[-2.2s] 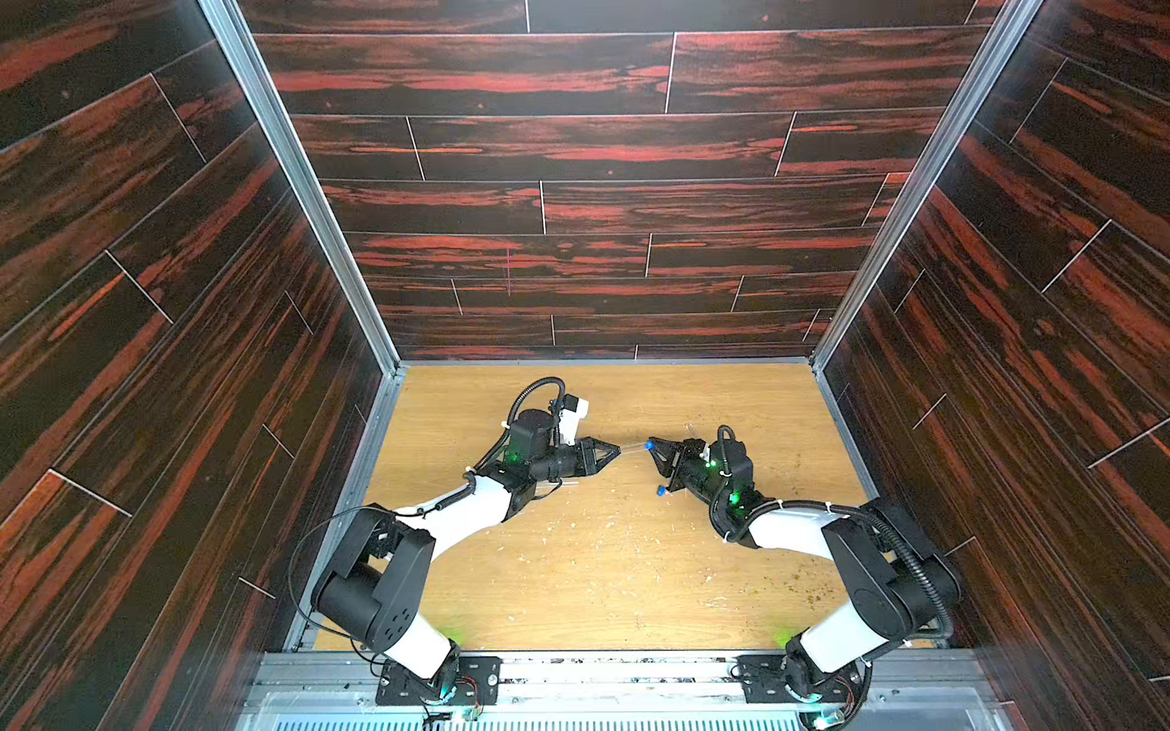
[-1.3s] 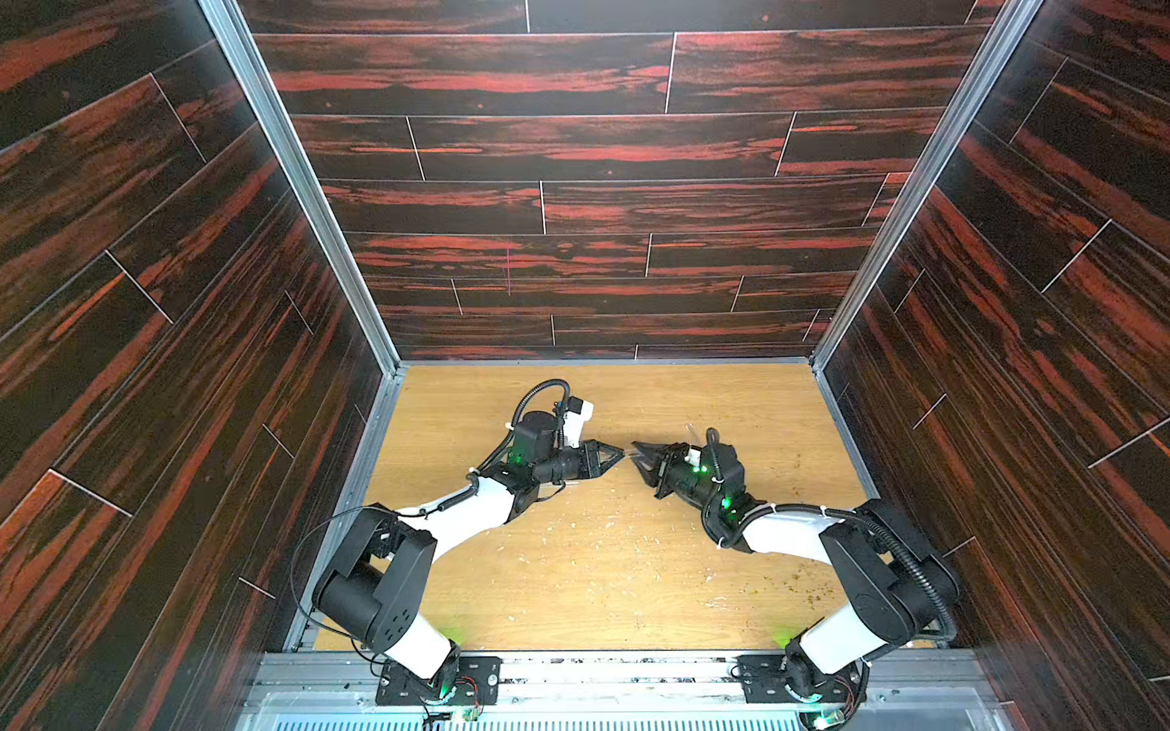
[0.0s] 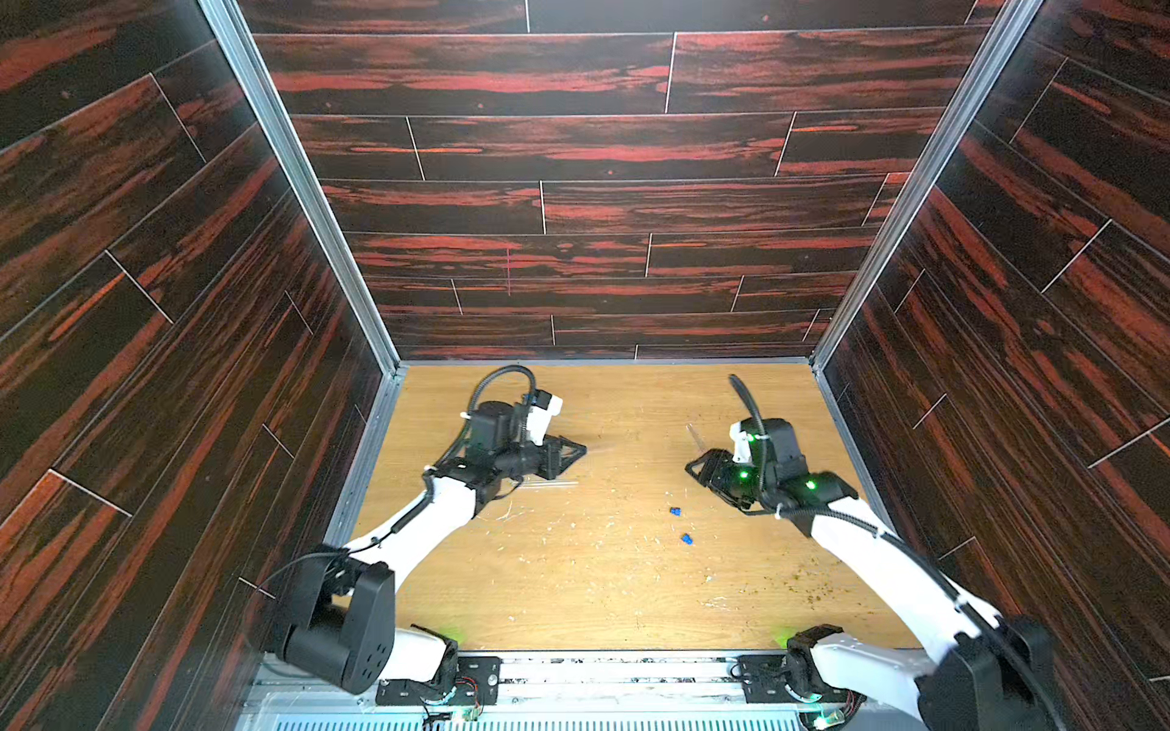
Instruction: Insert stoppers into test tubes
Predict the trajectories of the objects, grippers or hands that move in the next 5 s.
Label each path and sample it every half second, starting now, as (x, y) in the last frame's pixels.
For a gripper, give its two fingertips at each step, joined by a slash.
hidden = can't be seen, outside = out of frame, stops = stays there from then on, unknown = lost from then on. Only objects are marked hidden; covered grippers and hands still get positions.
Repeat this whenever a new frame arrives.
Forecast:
clear test tube: (585, 451) (568, 449) (557, 443) (554, 440) (554, 440) (554, 440) (554, 440) (555, 433) (572, 435) (593, 442) (603, 445)
blue stopper: (686, 537) (686, 537) (686, 537) (686, 537) (686, 537) (686, 537) (686, 536) (683, 505) (665, 460) (649, 450) (643, 447)
robot's left gripper: (580, 448)/(584, 449) (560, 445)/(564, 447) (548, 439)/(551, 440) (546, 438)/(550, 440) (546, 438)/(549, 439) (546, 438)/(549, 439) (545, 438)/(549, 439) (545, 429)/(549, 430) (567, 431)/(570, 432) (591, 445)/(595, 445) (598, 445)/(601, 445)
robot's right gripper: (691, 465)/(708, 477) (674, 515)/(697, 510) (680, 529)/(697, 522) (680, 533)/(693, 527) (684, 533)/(692, 529) (684, 533)/(692, 529) (686, 532)/(691, 529) (692, 486)/(698, 486) (665, 450)/(667, 454) (649, 444)/(649, 448) (652, 436)/(651, 441)

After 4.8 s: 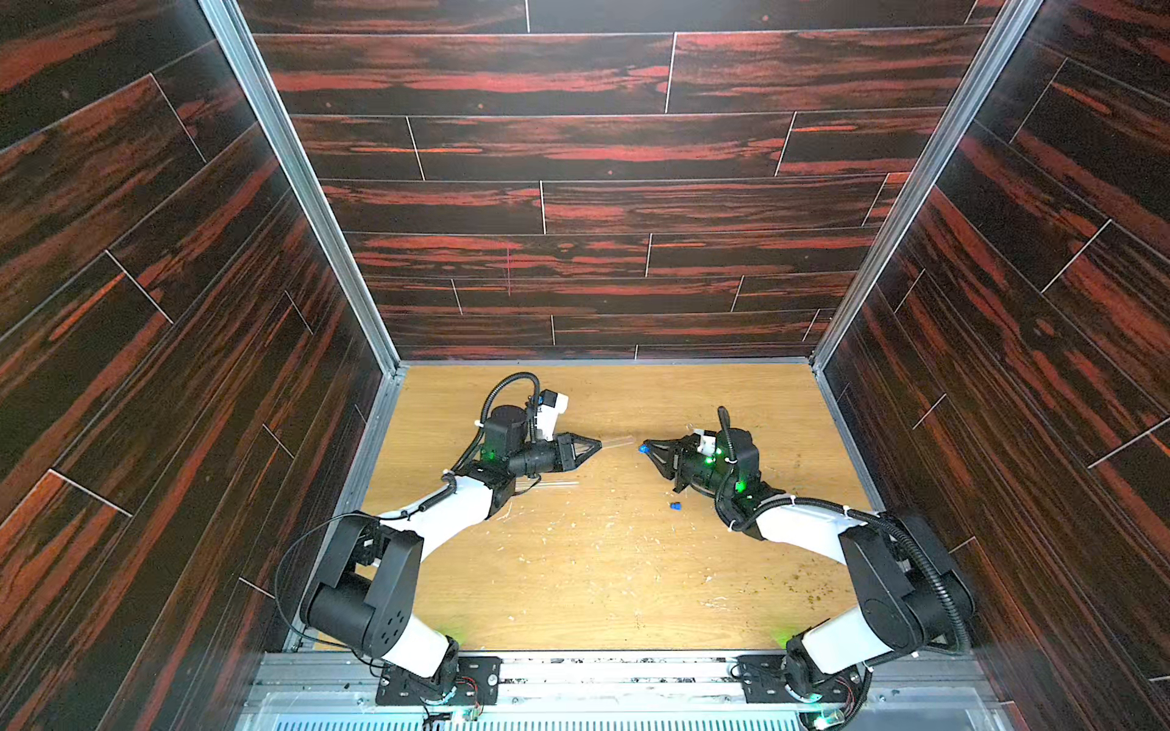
blue stopper: (643, 448) (642, 446) (640, 444) (638, 444) (638, 441) (636, 437) (636, 435) stops
robot's right gripper: (649, 438)/(649, 443) (649, 437)/(648, 441) (646, 435)/(646, 439) (646, 434)/(645, 439) (644, 433)/(643, 437) (643, 428)/(642, 432) (644, 426)/(643, 430) (644, 423)/(643, 427) stops

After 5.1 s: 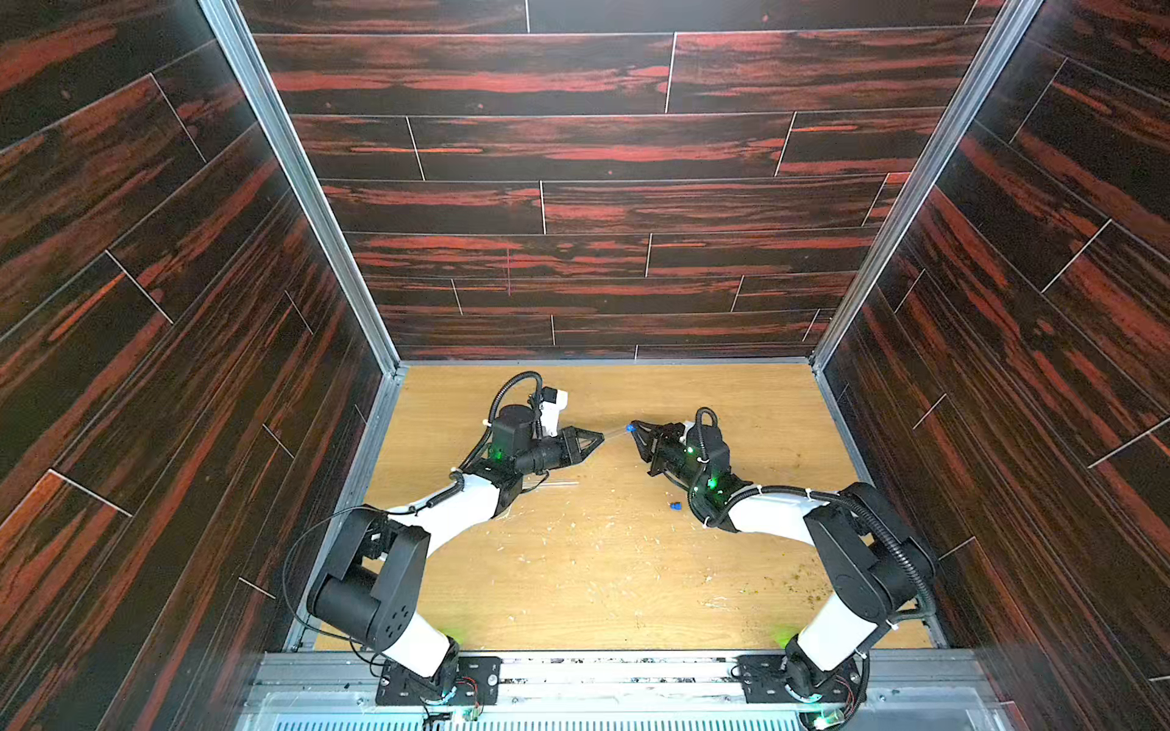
blue stopper: (631, 428) (634, 437) (620, 435) (625, 445) (625, 447) (627, 450) hidden (631, 455) stops
robot's right gripper: (637, 419)/(636, 424) (637, 439)/(634, 455) (659, 441)/(661, 448) (640, 448)/(640, 448) (627, 445)/(627, 445) (622, 444)/(622, 444) (613, 447)/(613, 447) (630, 453)/(631, 453) stops

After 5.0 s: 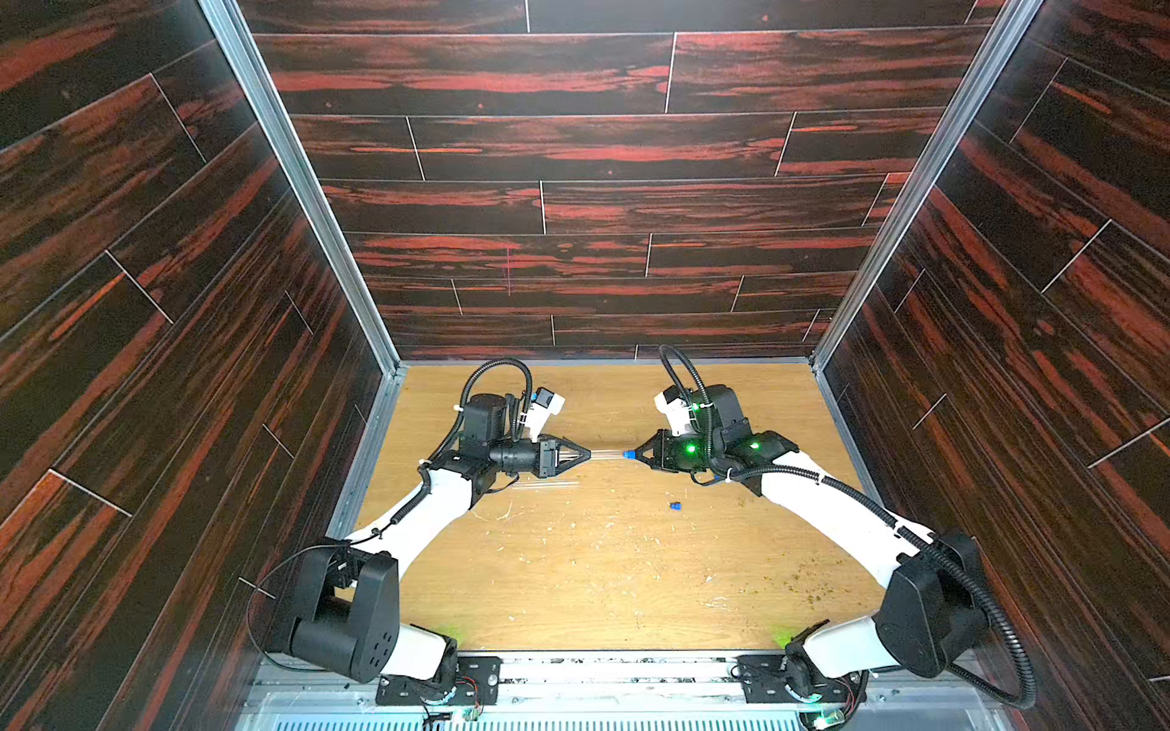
robot's right gripper: (636, 450)/(636, 450) (634, 448)/(634, 448) (631, 445)/(631, 445) (628, 443)/(628, 443) (625, 442)/(626, 442) (621, 437)/(621, 437) (628, 442)/(632, 442) (639, 446)/(642, 446) (657, 444)/(670, 437) (629, 467)/(641, 445) (612, 474)/(617, 459)

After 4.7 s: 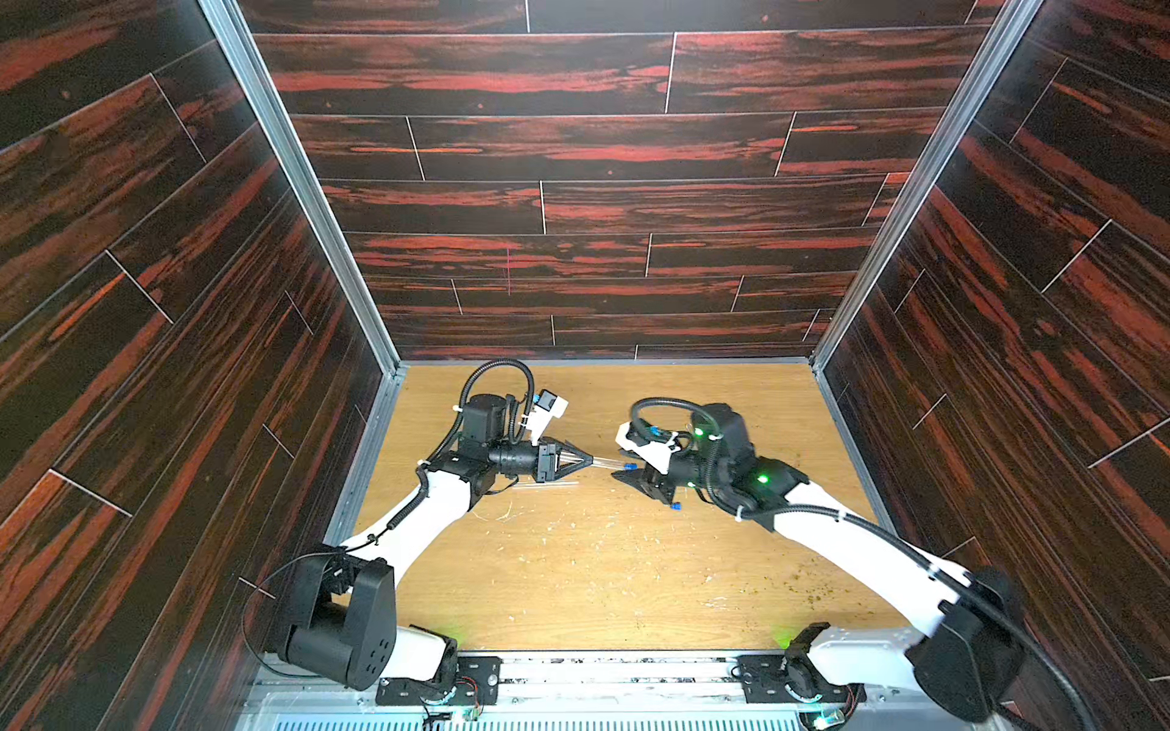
clear test tube: (598, 461) (597, 464) (596, 467) (608, 462) (654, 447) (695, 444) stops
blue stopper: (629, 466) hidden hidden hidden hidden hidden hidden (706, 481) stops
robot's left gripper: (590, 458)/(592, 459) (591, 462)/(592, 464) (591, 463)/(593, 464) (583, 457)/(593, 464) (534, 449)/(556, 469) (509, 481)/(527, 509) (510, 485)/(523, 508) (514, 481)/(526, 507) (532, 479)/(538, 503) stops
robot's right gripper: (615, 470)/(624, 449) (612, 470)/(615, 461) (612, 475)/(616, 463) (615, 473)/(618, 467) (675, 464)/(680, 461) (702, 461)/(707, 460) (699, 457)/(713, 456) (710, 447)/(735, 445) (722, 448)/(763, 447) (701, 447)/(736, 448) (689, 449)/(719, 450)

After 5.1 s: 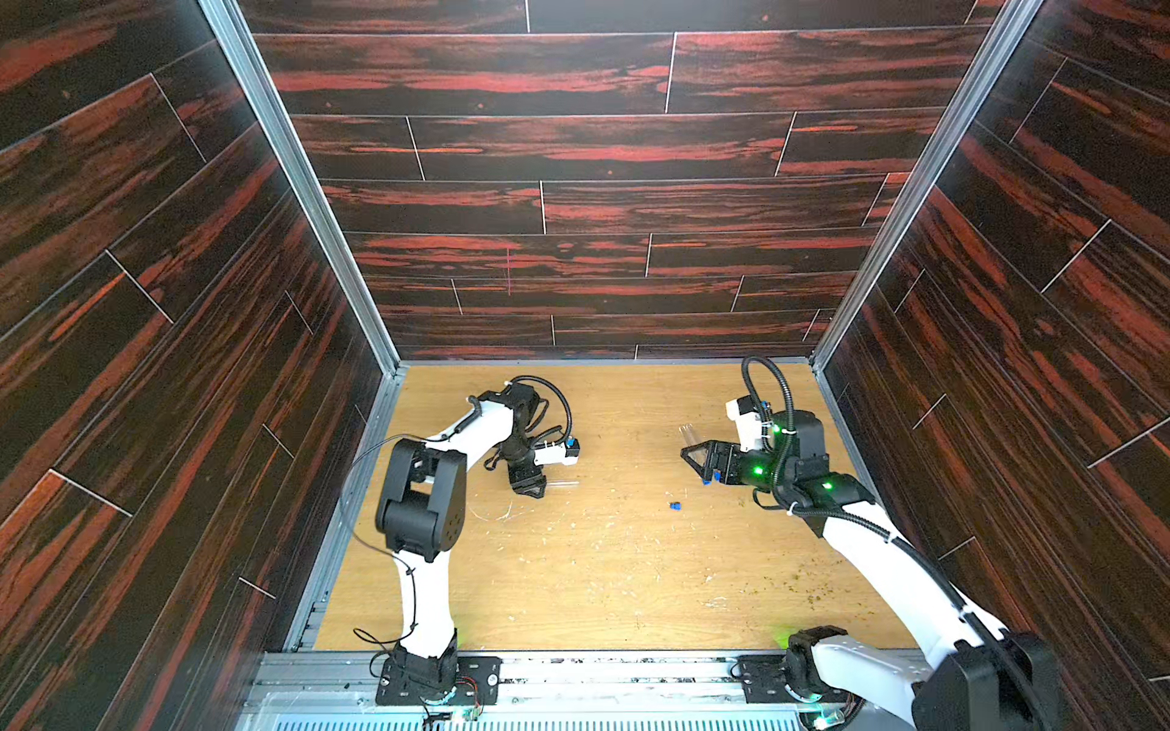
clear test tube: (545, 484) (545, 484) (547, 482) (559, 482) (571, 483) (574, 484) (574, 483) (574, 482) (574, 476) (569, 458) (565, 453)
robot's left gripper: (536, 476)/(540, 497) (537, 480)/(539, 496) (543, 484)/(543, 489) (551, 499)/(551, 504) (567, 487)/(567, 493) (571, 489)/(571, 496) (570, 486)/(571, 492) (556, 466)/(561, 497) (539, 442)/(557, 459) (553, 440)/(564, 453) (565, 452)/(568, 456)
robot's right gripper: (686, 450)/(715, 451) (682, 451)/(707, 452) (679, 453)/(702, 454) (641, 465)/(658, 471) (601, 470)/(611, 478) (582, 473)/(588, 478) (576, 478)/(578, 480) (577, 479)/(579, 481) (582, 466)/(582, 467) (570, 448)/(569, 449) (567, 442)/(566, 444)

